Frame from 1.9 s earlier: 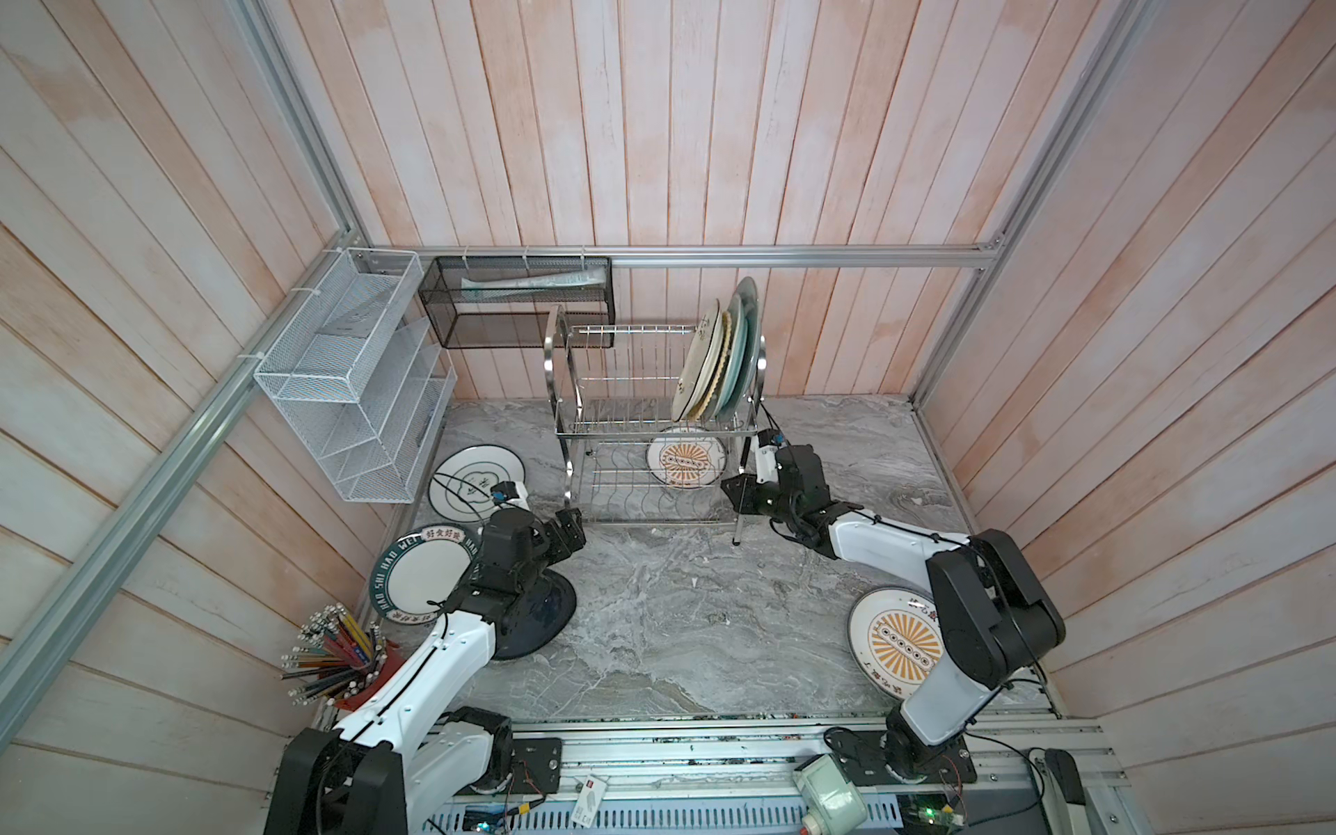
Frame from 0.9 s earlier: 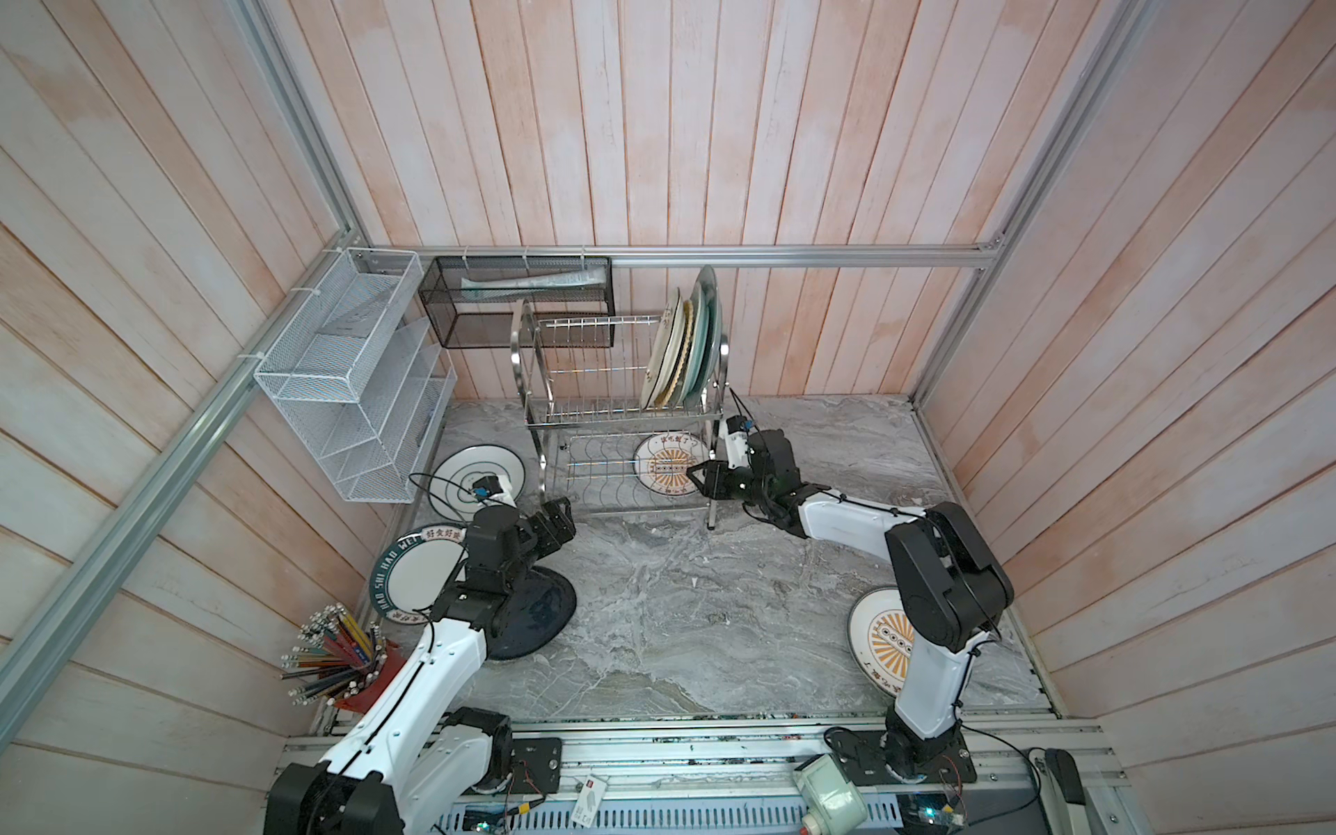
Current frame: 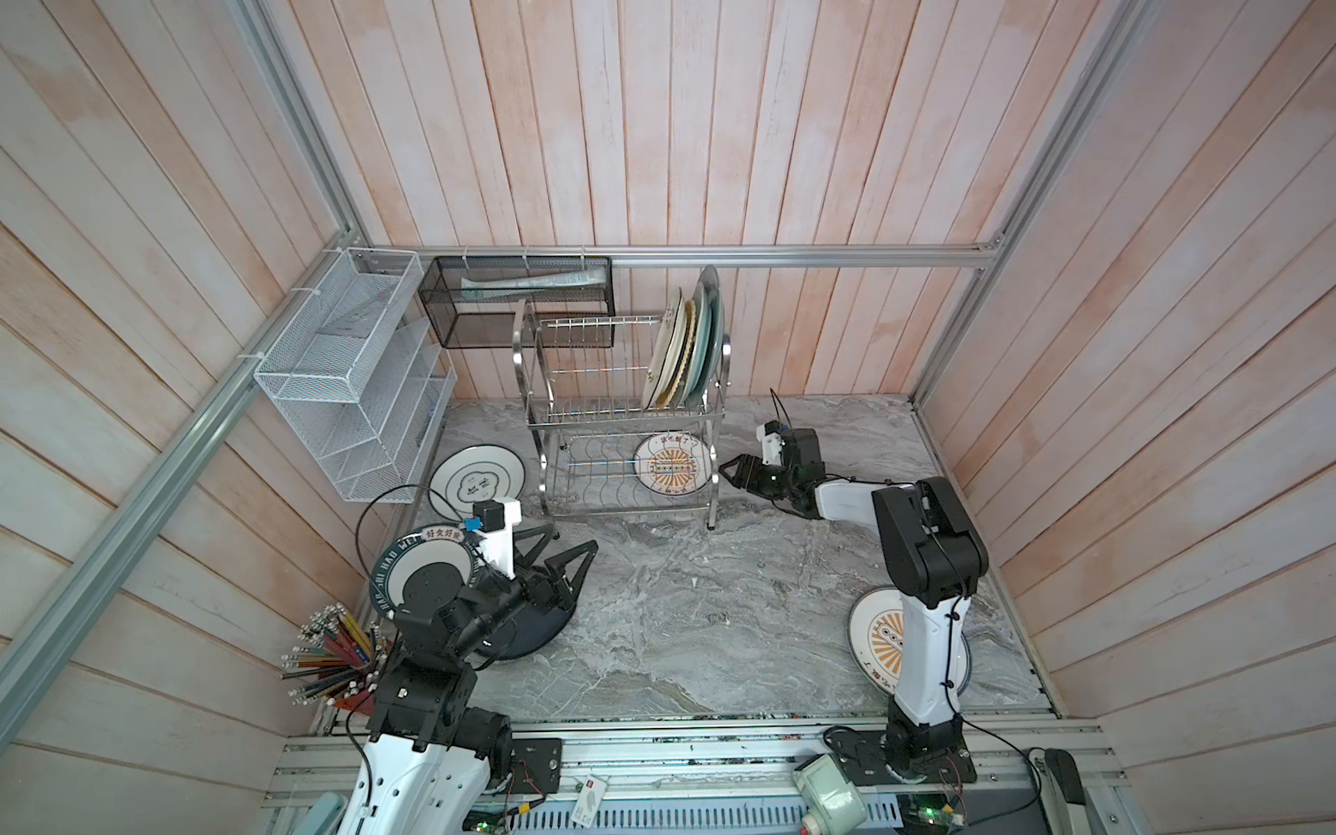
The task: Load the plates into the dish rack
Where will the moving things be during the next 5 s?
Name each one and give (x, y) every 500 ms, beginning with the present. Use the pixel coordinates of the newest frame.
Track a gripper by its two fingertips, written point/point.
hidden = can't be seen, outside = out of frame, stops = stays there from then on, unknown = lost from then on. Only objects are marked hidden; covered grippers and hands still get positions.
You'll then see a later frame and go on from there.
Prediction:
orange sunburst plate: (672, 463) (672, 463) (672, 463) (672, 463) (708, 474) (779, 480) (805, 487) (805, 498) (798, 511) (796, 520) (783, 526)
robot's left gripper: (555, 528)/(596, 544) (562, 532)/(601, 550) (562, 533)/(601, 550) (562, 533)/(601, 550) (561, 532)/(600, 550) (561, 535)/(599, 551) (605, 543)/(640, 564) (734, 545)/(777, 597) (783, 544)/(796, 591) (801, 547)/(802, 552) (785, 554)/(786, 558)
robot's right gripper: (718, 469)/(737, 477) (701, 463)/(716, 469) (700, 465)/(708, 471) (701, 466)/(704, 469) (740, 478)/(741, 480) (816, 490)/(818, 492) (851, 495)/(853, 497) (846, 519)/(848, 521) (841, 529)/(842, 531) (843, 533)/(844, 535) (828, 513)/(848, 535)

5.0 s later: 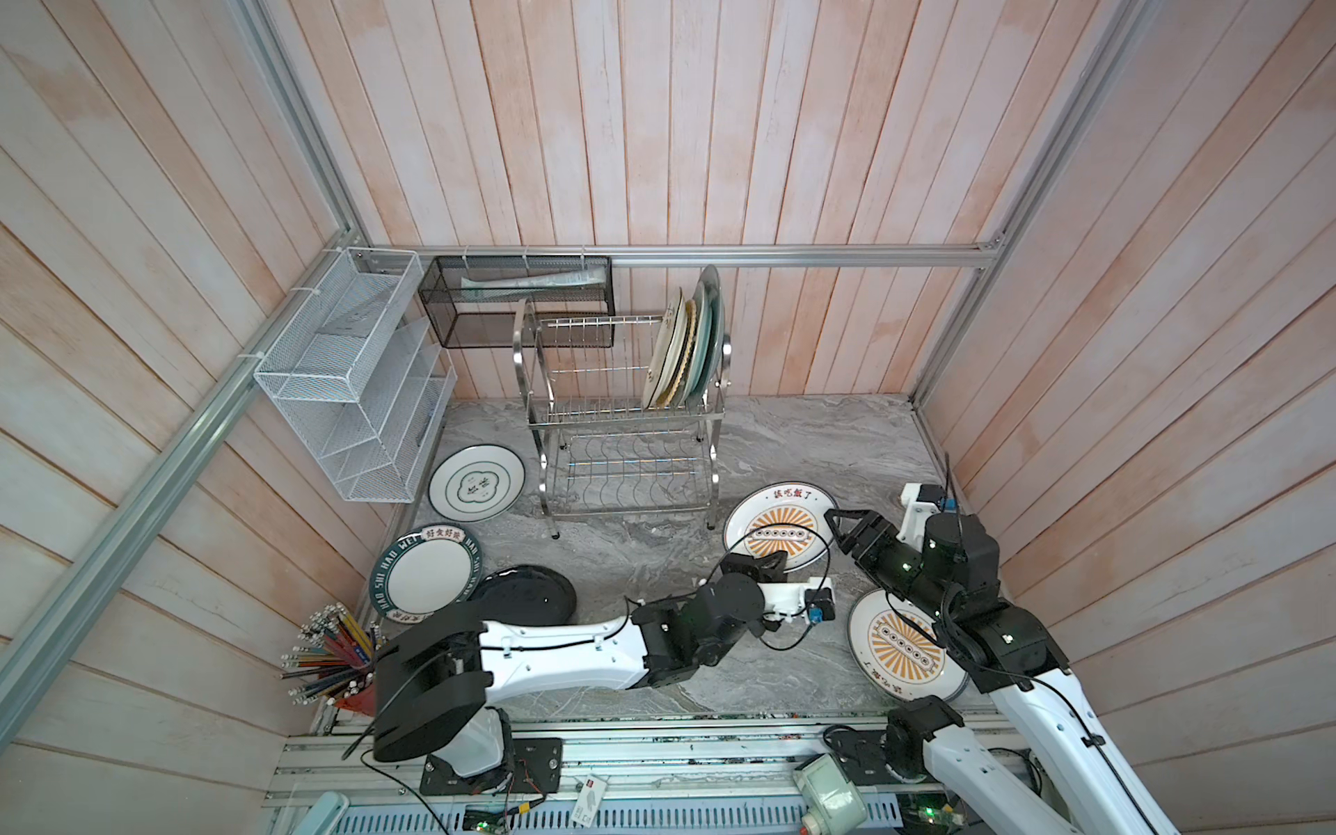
metal dish rack: (622, 415) (622, 415) (626, 416) (635, 417) (644, 419) (662, 423) (693, 432) (724, 440) stops
orange sunburst plate: (783, 526) (689, 526) (625, 520) (607, 506) (589, 491) (591, 472) (623, 447) (655, 422) (687, 384) (716, 361) (732, 363)
cream plate: (664, 349) (664, 349) (667, 349) (677, 350) (686, 350) (705, 355) (740, 364) (774, 374) stops
yellow plate: (676, 353) (676, 353) (680, 353) (690, 355) (700, 356) (719, 361) (754, 370) (789, 380) stops
pale green plate: (689, 344) (689, 344) (693, 345) (703, 346) (714, 348) (734, 352) (769, 361) (804, 369) stops
large teal plate: (701, 336) (701, 336) (706, 337) (716, 338) (726, 339) (747, 344) (784, 354) (820, 363) stops
robot's left gripper: (785, 554)/(786, 558) (705, 576)/(708, 581) (615, 549)/(619, 552) (594, 528)/(598, 530) (573, 507)/(578, 508) (587, 507)/(591, 509) (640, 489)/(644, 491) (659, 445)/(663, 447) (688, 409)/(692, 410) (721, 376)/(725, 377) (743, 362)/(747, 362)
robot's right gripper: (828, 513)/(848, 535) (794, 489)/(828, 500) (711, 506)/(745, 506) (701, 487)/(718, 486) (708, 482)/(715, 481) (746, 494)/(753, 494) (775, 511)/(782, 511) (795, 508)/(802, 507) (801, 502)/(816, 503) (798, 501)/(825, 506) (801, 498)/(833, 503)

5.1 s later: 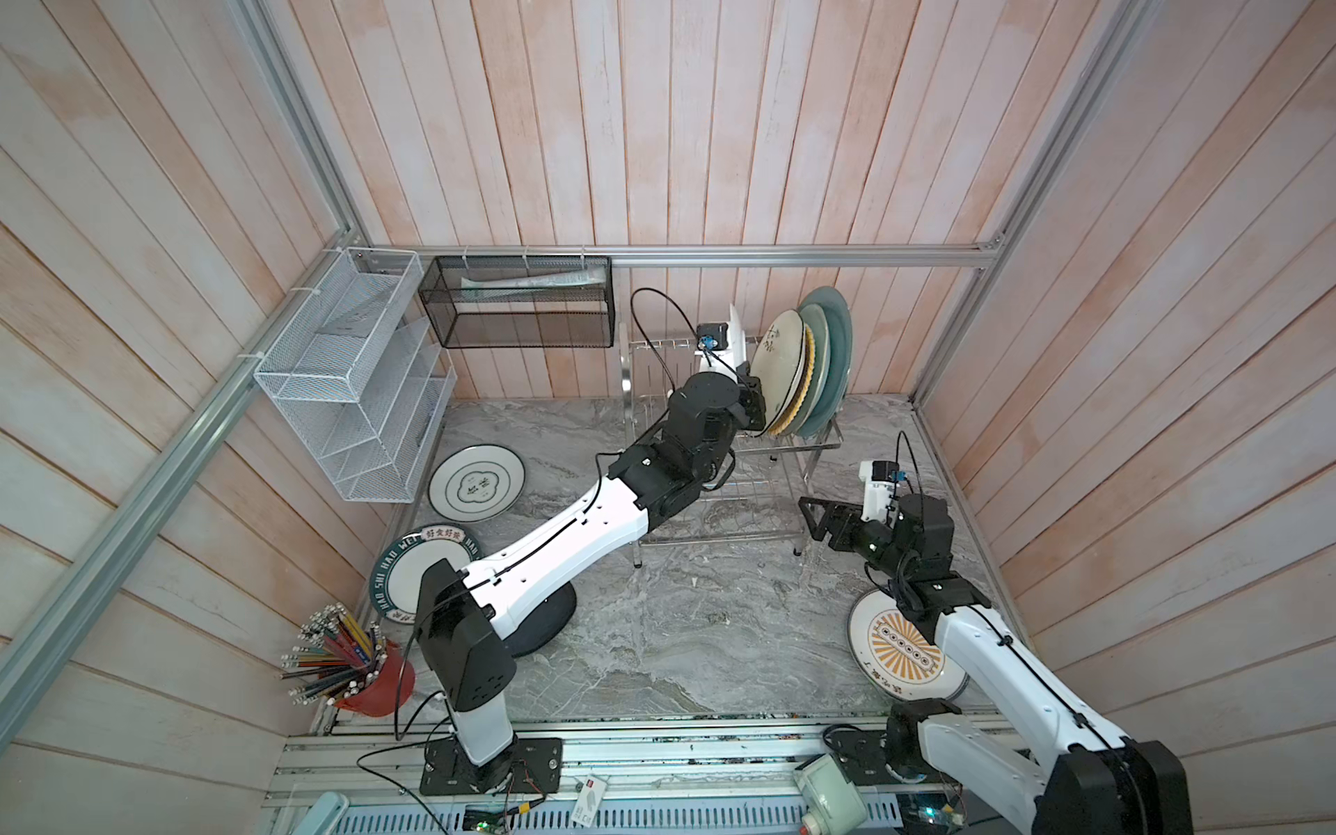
robot's left gripper: (744, 365)/(748, 365) (750, 371)/(754, 371) (750, 380)/(754, 380) (741, 379)/(757, 380) (740, 378)/(765, 379) (739, 369)/(766, 370) (710, 347)/(756, 351) (690, 333)/(728, 349) (819, 333)/(845, 350) (805, 347)/(830, 359) (799, 357)/(822, 366)
robot's right gripper: (801, 501)/(833, 506) (801, 500)/(834, 505) (801, 502)/(834, 506) (801, 505)/(834, 510) (807, 498)/(841, 503) (814, 492)/(848, 498) (833, 473)/(869, 483) (867, 439)/(903, 453) (842, 458)/(882, 472) (831, 472)/(869, 484) (830, 476)/(867, 487)

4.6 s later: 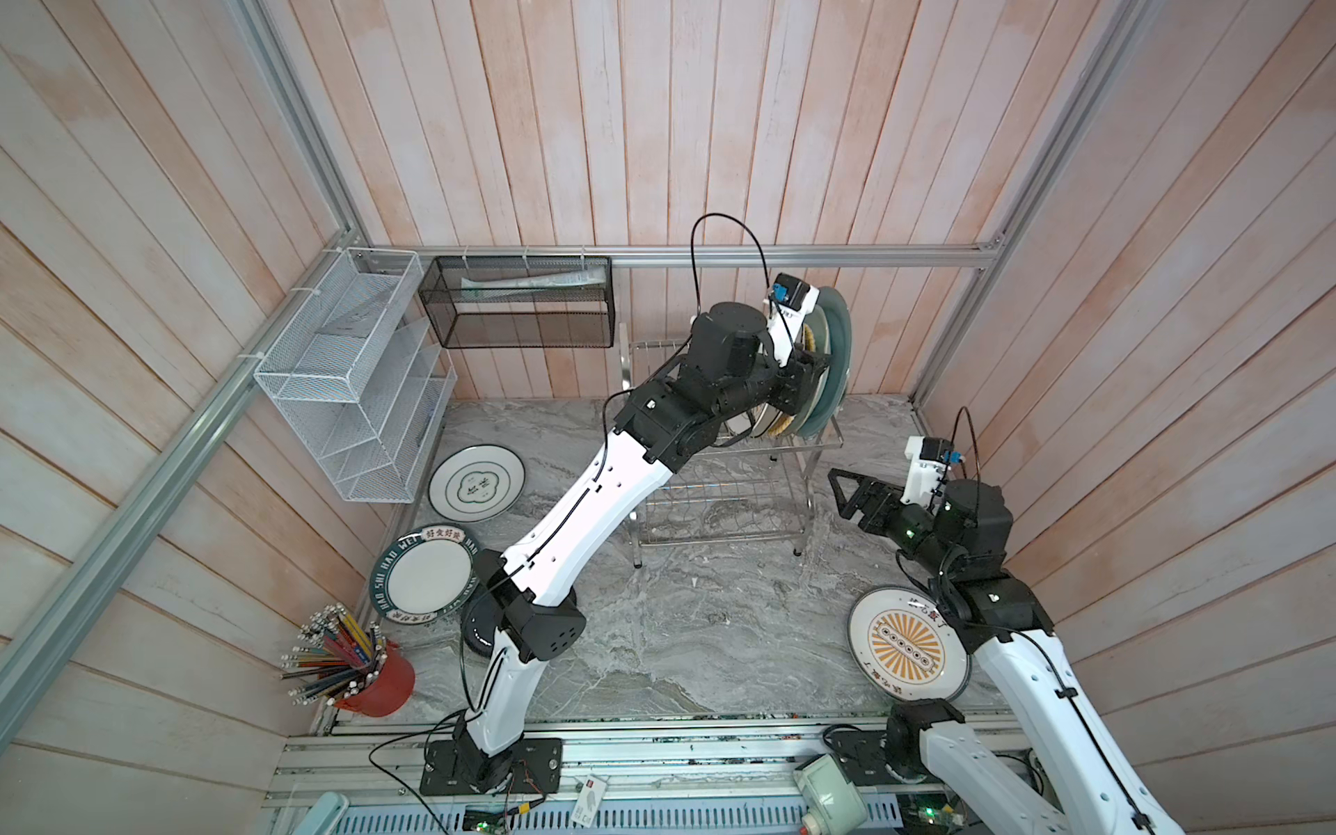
robot's left gripper: (804, 348)/(829, 359) (799, 357)/(820, 366) (804, 362)/(811, 364) (808, 366)/(812, 367) (809, 363)/(812, 364) (818, 355)/(821, 355) (825, 350)/(829, 351) (819, 347)/(822, 348) (802, 350)/(805, 351) (802, 349)/(805, 349) (790, 341)/(793, 341)

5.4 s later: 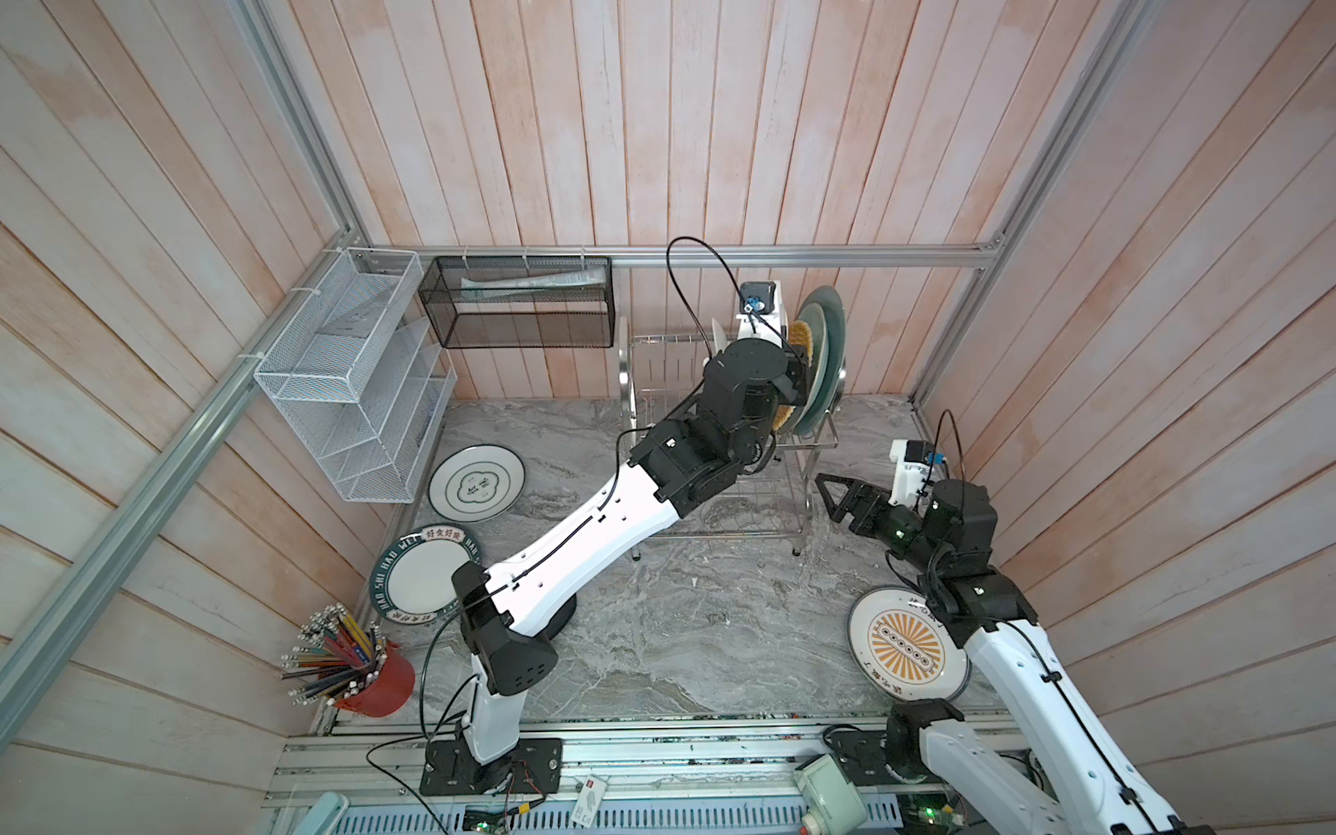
robot's left gripper: (779, 328)/(782, 329) (779, 331)/(782, 331) (770, 322)/(774, 322) (772, 321)/(775, 321) (776, 314)/(779, 314) (778, 323)/(782, 323) (777, 337)/(780, 337) (776, 301)/(798, 298) (709, 313)/(779, 318) (687, 332)/(734, 332) (719, 360)/(758, 357)

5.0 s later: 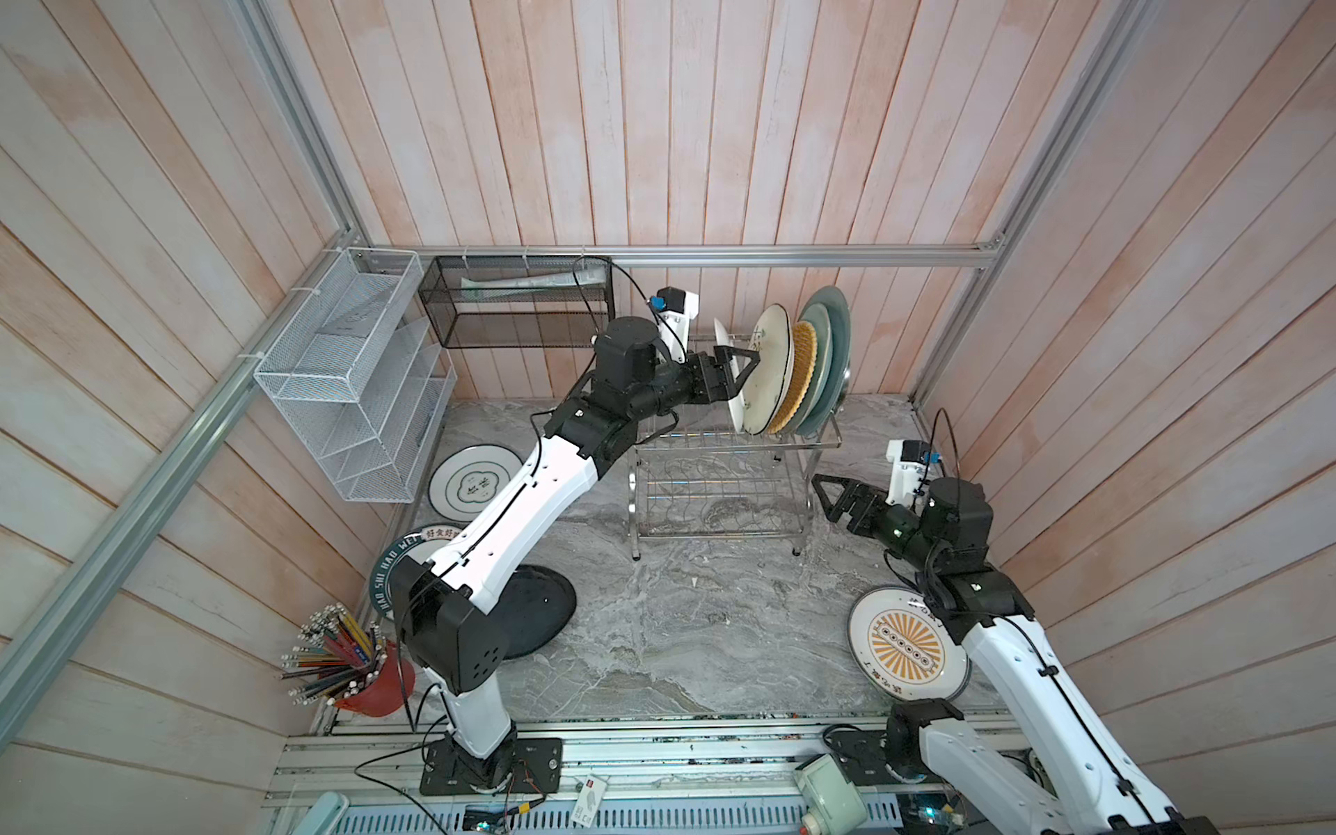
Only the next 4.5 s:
orange sunburst plate: (908, 643) (908, 643) (908, 643) (909, 643) (911, 643) (914, 643) (899, 635) (874, 621) (845, 605) (831, 597)
robot's left gripper: (719, 360)/(758, 357) (755, 359)/(793, 357) (752, 356)/(791, 356) (654, 392)/(698, 407) (608, 468)/(647, 485) (612, 480)/(649, 497) (614, 481)/(650, 498) (616, 483)/(651, 500) (629, 493)/(659, 509) (657, 529)/(682, 544)
robot's right gripper: (815, 478)/(851, 490) (815, 479)/(851, 490) (817, 480)/(853, 492) (873, 500)/(910, 536) (948, 589)/(963, 647) (958, 594)/(968, 652) (983, 608)/(994, 669) (941, 609)/(951, 666) (866, 599)/(878, 631) (858, 609)/(862, 622)

